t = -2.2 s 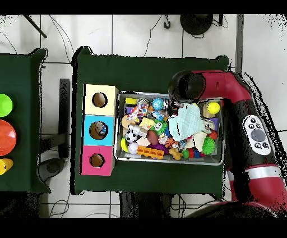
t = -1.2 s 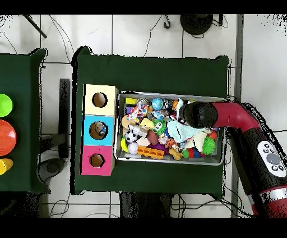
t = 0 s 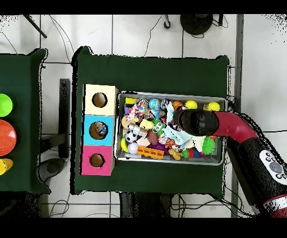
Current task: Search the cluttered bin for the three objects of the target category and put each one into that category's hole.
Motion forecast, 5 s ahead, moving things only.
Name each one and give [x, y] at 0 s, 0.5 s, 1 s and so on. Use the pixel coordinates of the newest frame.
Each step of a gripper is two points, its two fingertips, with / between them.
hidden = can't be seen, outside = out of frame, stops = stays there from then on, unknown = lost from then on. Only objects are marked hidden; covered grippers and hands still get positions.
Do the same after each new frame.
crumpled silver and blue wrapper: [156, 114] [154, 114] [151, 115] [150, 115] [150, 115] [149, 115] hidden hidden hidden hidden hidden
light blue cloth: [180, 125] [178, 124] [176, 123] [175, 123] [174, 123] [174, 123] [174, 123] [175, 123] [175, 123] [176, 123] [178, 122]
polka-dot cloth: [136, 111] [135, 111] [131, 112] stops
gripper: [170, 121]/[174, 113] [166, 119]/[169, 111] [161, 119]/[164, 111] [160, 117]/[163, 109] [158, 116]/[161, 107] [152, 112]/[155, 104] [144, 111]/[147, 103] [139, 117]/[141, 109] [140, 117]/[142, 109] [143, 118]/[145, 110] [148, 123]/[150, 115]

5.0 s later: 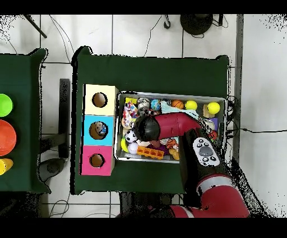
crumpled silver and blue wrapper: hidden hidden hidden [143, 119] [142, 118] [139, 120] [128, 123] [111, 127] [103, 128] stops
gripper: [148, 123]/[150, 115] [153, 120]/[155, 116] [154, 120]/[155, 116] [142, 120]/[144, 116] [137, 120]/[140, 116] [141, 122]/[145, 118] [130, 125]/[135, 122] [112, 135]/[117, 131] [105, 138]/[110, 135] stops

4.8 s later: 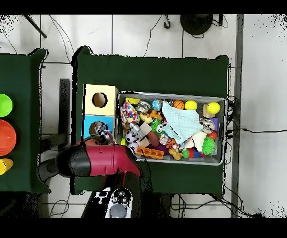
gripper: [105, 136]/[109, 134] [104, 137]/[108, 135] [101, 139]/[106, 137] [96, 140]/[101, 137] [96, 133]/[104, 129] [96, 133]/[104, 130] [95, 131]/[103, 128] [106, 123]/[115, 121] [130, 117]/[140, 115] [146, 112]/[156, 111] [161, 105]/[171, 105]

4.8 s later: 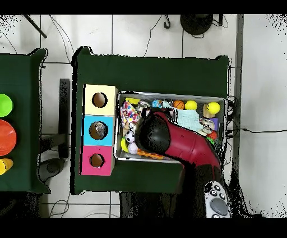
light blue cloth: [182, 122] [182, 122] [182, 122] [181, 122] [180, 123] [180, 123] [177, 120] [171, 116] [167, 114] [164, 114] [161, 114]
gripper: [156, 107]/[166, 106] [167, 104]/[177, 104] [170, 109]/[180, 108] [169, 115]/[178, 113] [168, 118]/[176, 115] [172, 116]/[173, 116] [169, 115]/[169, 115] [168, 111]/[168, 111] [163, 106]/[163, 106] [160, 109]/[160, 109] [160, 111]/[160, 111]

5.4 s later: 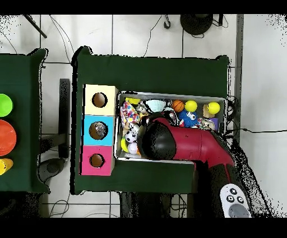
gripper: [161, 112]/[161, 112] [156, 114]/[165, 111] [154, 117]/[163, 114] [161, 118]/[171, 115] [173, 123]/[182, 121] [166, 129]/[174, 126] [163, 135]/[171, 132] [166, 135]/[174, 132] [167, 136]/[175, 133] [169, 139]/[177, 136] [175, 140]/[183, 138]

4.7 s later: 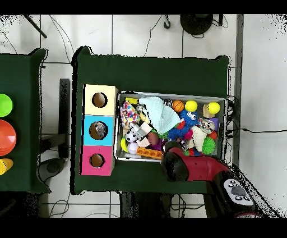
gripper: [169, 138]/[177, 136] [174, 140]/[182, 138] [177, 141]/[185, 139] [177, 140]/[185, 138] [178, 140]/[186, 138] [179, 140]/[187, 138] [181, 141]/[189, 139] [182, 141]/[190, 139] [185, 142]/[193, 140] [189, 144]/[197, 143] [196, 149]/[204, 148]

